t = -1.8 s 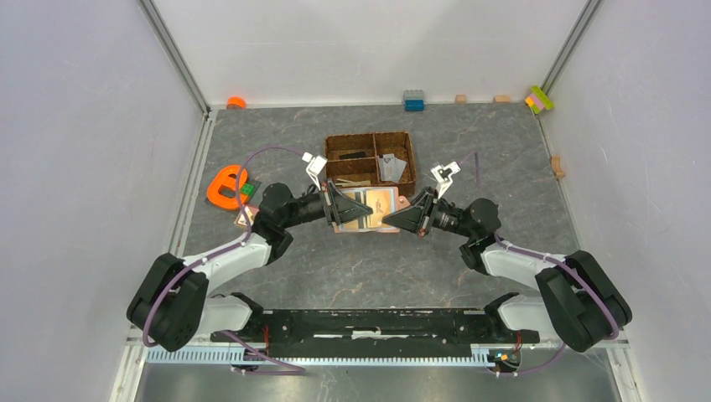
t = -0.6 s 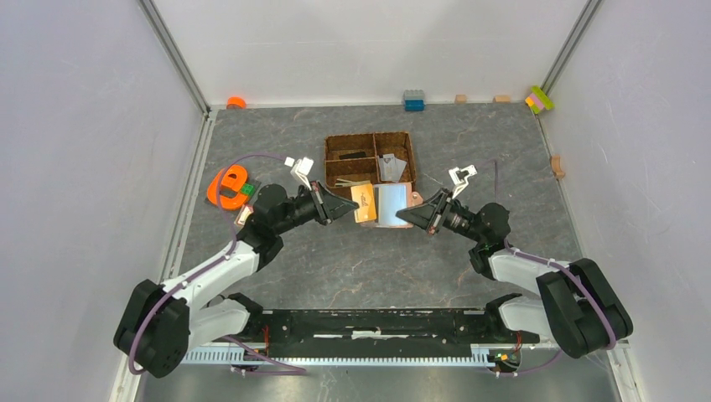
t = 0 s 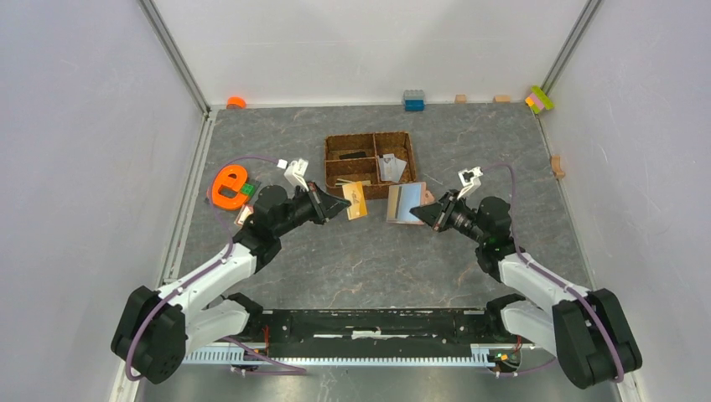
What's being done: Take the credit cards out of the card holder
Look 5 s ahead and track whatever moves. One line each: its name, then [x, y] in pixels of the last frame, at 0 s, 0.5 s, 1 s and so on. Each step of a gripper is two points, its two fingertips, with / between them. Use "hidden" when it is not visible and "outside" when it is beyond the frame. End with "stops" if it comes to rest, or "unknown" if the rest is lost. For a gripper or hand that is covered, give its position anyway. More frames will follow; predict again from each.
orange credit card: [354, 200] [353, 196] [354, 169] [350, 142] hidden hidden hidden hidden hidden hidden [357, 174]
robot's left gripper: [349, 201]/[349, 201] [344, 202]/[344, 202] [346, 175]/[346, 175] [349, 141]/[349, 141] [349, 173]/[349, 173] [352, 164]/[352, 164] [354, 166]/[354, 166] [351, 166]/[352, 169] [347, 155]/[354, 172] [323, 167]/[355, 170] [347, 209]/[373, 214]
robot's right gripper: [412, 209]/[412, 209] [420, 210]/[420, 210] [422, 208]/[423, 208] [423, 208]/[424, 208] [423, 208]/[424, 208] [425, 207]/[425, 207] [425, 207]/[426, 207] [426, 206]/[426, 206] [426, 207]/[426, 207] [422, 207]/[422, 207] [416, 207]/[416, 207]

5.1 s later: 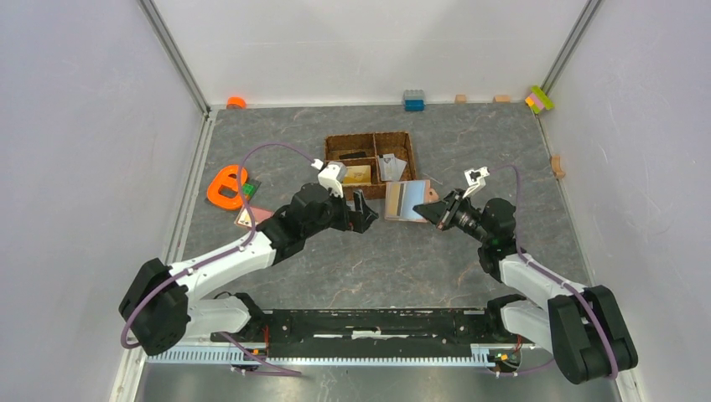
pink card holder with clear sleeves: [408, 201] [402, 200] [398, 200] [396, 201] [393, 201] [391, 206] [389, 210] [389, 210] [387, 207] [391, 207] [394, 206]
robot's left gripper: [350, 207]/[375, 213] [357, 203]/[377, 208] [367, 206]/[381, 211] [373, 206]/[377, 209] [370, 207]/[370, 207] [361, 205]/[361, 205] [369, 216]/[369, 216] stops
robot's right gripper: [415, 206]/[415, 206] [410, 208]/[410, 207] [411, 207]/[411, 207] [410, 208]/[410, 208] [411, 205]/[414, 202] [432, 192]/[443, 187] [408, 207]/[411, 204] [386, 214]/[389, 211] [390, 212]/[395, 207] stops

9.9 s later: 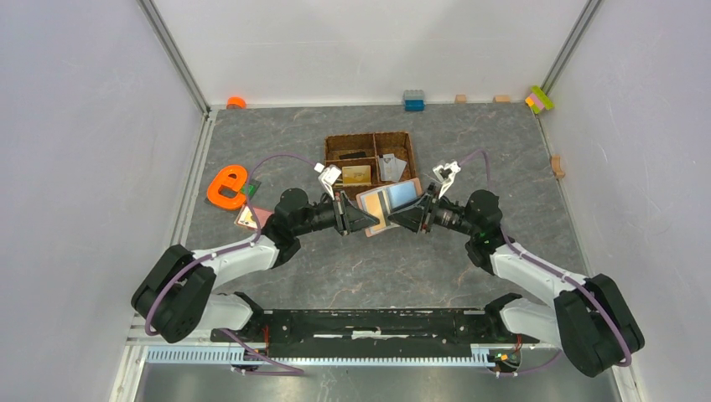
pink card holder with clear sleeves: [390, 207] [390, 205] [389, 206] [386, 209] [383, 211] [381, 214] [379, 216] [378, 219] [379, 213] [382, 205] [383, 208]
robot's right gripper: [388, 215]/[391, 210] [387, 214]/[389, 210] [388, 212]/[389, 209] [382, 216]/[384, 213] [378, 219]/[379, 218] [376, 222]/[377, 221] [373, 223]/[374, 223] [375, 226]/[376, 225] [378, 221]/[378, 220] [392, 213]/[394, 211] [401, 210]/[405, 208]

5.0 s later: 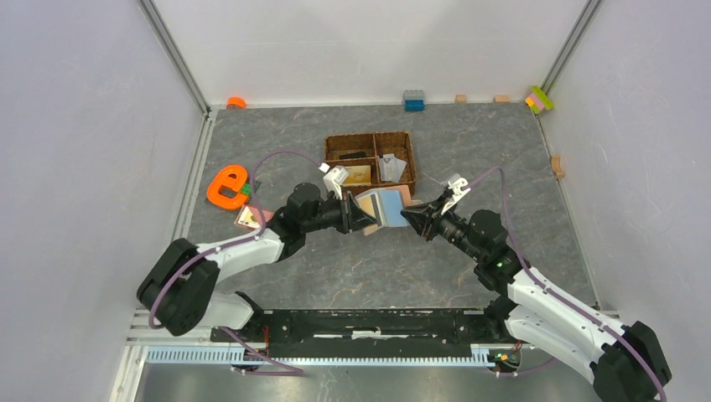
pink card holder with clear sleeves: [383, 209] [387, 210] [390, 212] [387, 219] [388, 223] [392, 226] [395, 226] [397, 224] [401, 221] [404, 218] [407, 216]
robot's left gripper: [374, 220]/[376, 220] [377, 222]/[378, 222] [380, 223]/[381, 223] [381, 230]/[383, 230] [381, 233]/[385, 233] [378, 231]/[383, 231] [381, 229]/[383, 229] [381, 229]/[382, 229] [383, 221]/[383, 221] [385, 216]/[385, 216] [386, 216]/[386, 216]
robot's right gripper: [401, 211]/[405, 208] [394, 225]/[398, 222] [398, 220]/[407, 216] [387, 223]/[393, 217] [393, 235]/[394, 235] [393, 236]/[394, 236] [393, 237]/[394, 237] [394, 234]/[396, 233] [395, 226]/[399, 225] stops

